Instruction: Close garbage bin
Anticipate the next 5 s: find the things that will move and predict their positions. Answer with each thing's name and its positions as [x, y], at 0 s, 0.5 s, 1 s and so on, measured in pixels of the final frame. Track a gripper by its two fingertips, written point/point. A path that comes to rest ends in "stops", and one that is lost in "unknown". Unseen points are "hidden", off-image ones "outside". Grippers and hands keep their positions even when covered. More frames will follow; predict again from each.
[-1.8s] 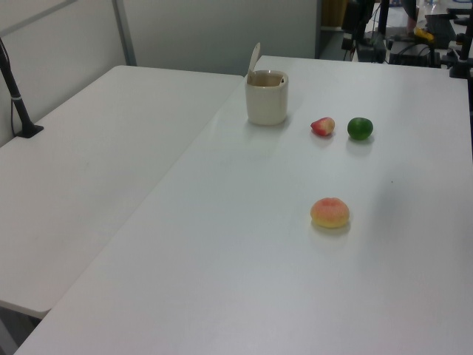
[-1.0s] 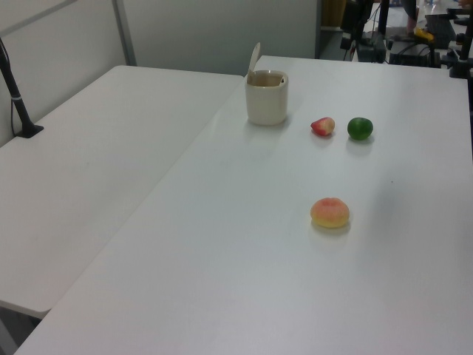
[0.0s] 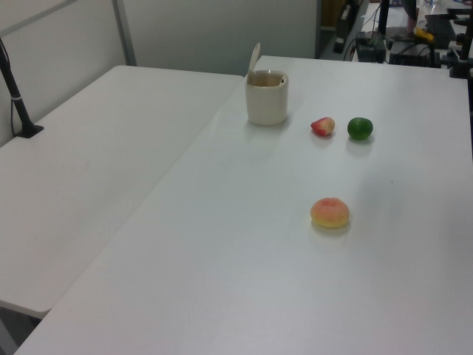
gripper: [337, 52]/[337, 52] [306, 44]/[306, 44] [280, 22]/[280, 22] [262, 21]/[262, 21] [256, 34]/[256, 34] [256, 37]/[256, 37] [255, 36]/[255, 36] [254, 44]/[254, 44] [255, 50]/[255, 50] [262, 60]/[262, 60] [267, 65]/[267, 65]

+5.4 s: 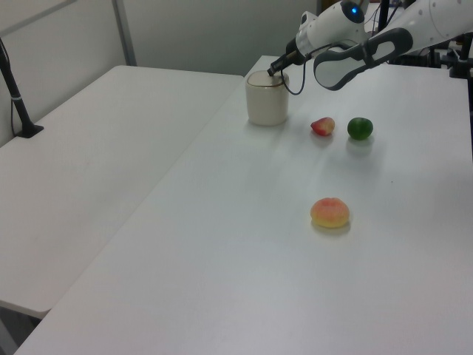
gripper: [270, 73]/[270, 73] [271, 75]/[271, 75] [271, 76]/[271, 76] [271, 76]/[271, 76] [272, 73]/[272, 73] [281, 55]/[281, 55] [306, 54]/[295, 60] [342, 43]/[324, 53] [367, 37]/[353, 47] [367, 44]/[355, 54] [357, 41]/[350, 49]

